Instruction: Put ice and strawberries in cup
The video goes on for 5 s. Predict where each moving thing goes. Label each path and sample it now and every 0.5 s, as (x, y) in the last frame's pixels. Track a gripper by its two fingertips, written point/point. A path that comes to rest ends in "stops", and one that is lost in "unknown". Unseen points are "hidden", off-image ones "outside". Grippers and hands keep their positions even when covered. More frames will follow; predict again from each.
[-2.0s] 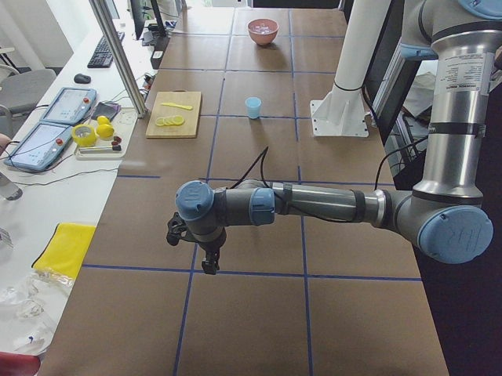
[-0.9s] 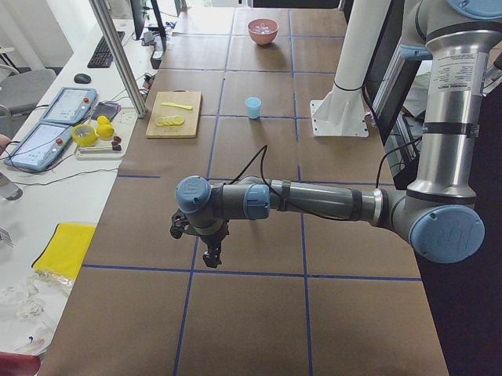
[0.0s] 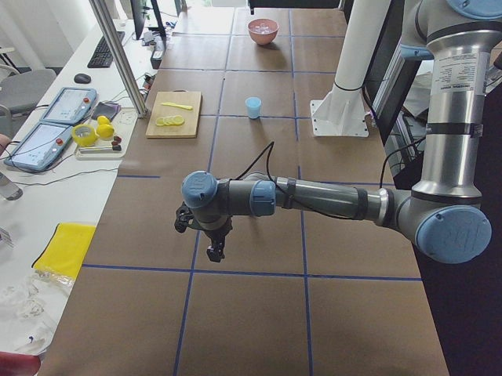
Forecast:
left gripper: (214, 262)/(218, 257) (213, 260)/(217, 255) (213, 258)/(217, 253) (212, 257)/(216, 252) (211, 256)/(215, 251) (211, 255)/(215, 251) (211, 255)/(215, 250) (211, 254)/(215, 249) (211, 252)/(214, 247) (211, 249)/(215, 245) (212, 248)/(216, 243)
right gripper: (251, 14)/(253, 14) (257, 20)/(259, 20) (263, 27)/(265, 27) (263, 29)/(266, 29) (263, 31)/(266, 31) (264, 32)/(267, 32) (264, 32)/(267, 32) (260, 30)/(262, 30) (253, 37)/(256, 37) (251, 69)/(255, 68) (251, 84)/(255, 83)

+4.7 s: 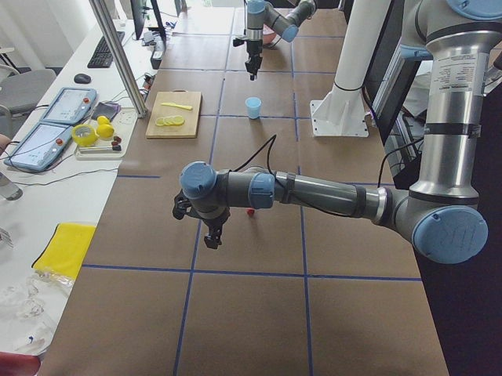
right gripper: (251, 80)/(255, 79) (251, 86)/(255, 85) (250, 92)/(254, 92) (250, 99)/(254, 98) (249, 77)/(253, 76) (248, 52)/(252, 51) (252, 37)/(255, 36) (258, 28)/(261, 28) (263, 23)/(265, 23) stops

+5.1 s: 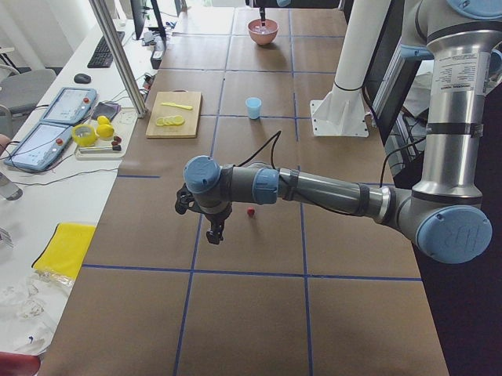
right gripper: (262, 26)/(264, 26) (262, 27)/(264, 27) (261, 27)/(264, 27) (261, 27)/(264, 27) (261, 27)/(264, 27) (261, 24)/(263, 23) (261, 18)/(263, 18) (257, 30)/(260, 29) (252, 46)/(256, 44) (250, 65)/(254, 64) (251, 88)/(255, 86)

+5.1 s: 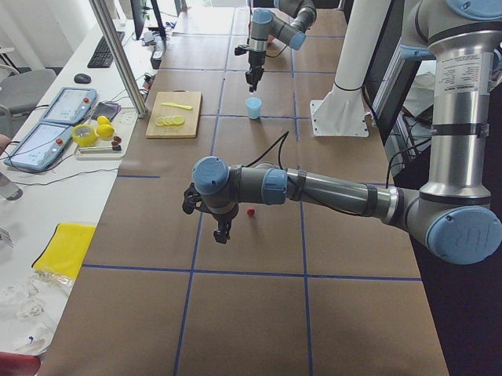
right gripper: (251, 92)/(255, 91) (251, 93)/(256, 92) (251, 87)/(256, 85) (248, 64)/(252, 62) (249, 46)/(253, 44) (253, 31)/(257, 30) (256, 26)/(259, 25) (257, 27)/(260, 27) stops

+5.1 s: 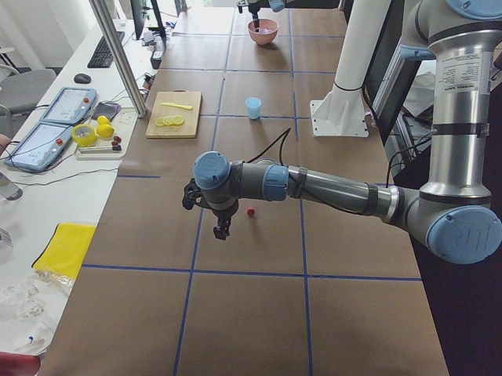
left gripper: (220, 240)/(224, 235) (220, 238)/(224, 234) (220, 237)/(224, 233) (220, 237)/(224, 233) (220, 237)/(224, 232) (221, 237)/(225, 232) (221, 238)/(225, 233) (222, 237)/(226, 233) (225, 233)/(228, 228) (227, 228)/(230, 223) (230, 224)/(233, 219)
right gripper: (256, 31)/(259, 31) (257, 31)/(259, 31) (257, 30)/(259, 30) (256, 27)/(258, 26) (252, 27)/(254, 26) (248, 41)/(251, 40) (248, 69)/(252, 68) (248, 90)/(252, 89) (246, 82)/(252, 80) (243, 75)/(251, 72) (241, 67)/(251, 63)

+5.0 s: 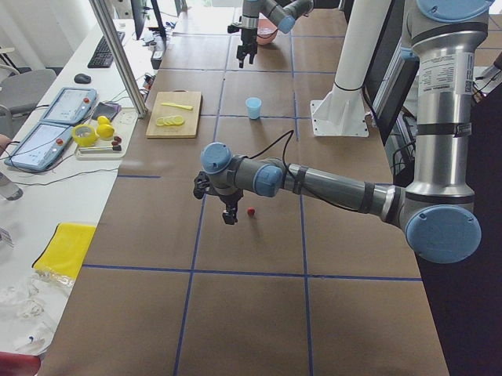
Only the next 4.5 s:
left gripper: (229, 224)/(232, 219) (237, 222)/(240, 217) (240, 221)/(244, 216) (243, 220)/(246, 215) (245, 220)/(249, 214) (246, 209)/(249, 204) (246, 195)/(249, 190) (248, 170)/(251, 167) (252, 135)/(255, 132) (257, 100)/(259, 97)
right gripper: (241, 67)/(251, 63) (243, 62)/(253, 58) (243, 61)/(253, 57) (244, 62)/(253, 58) (244, 62)/(253, 58) (244, 61)/(254, 57) (245, 60)/(254, 56) (245, 57)/(254, 53) (247, 50)/(255, 47) (248, 44)/(255, 40)

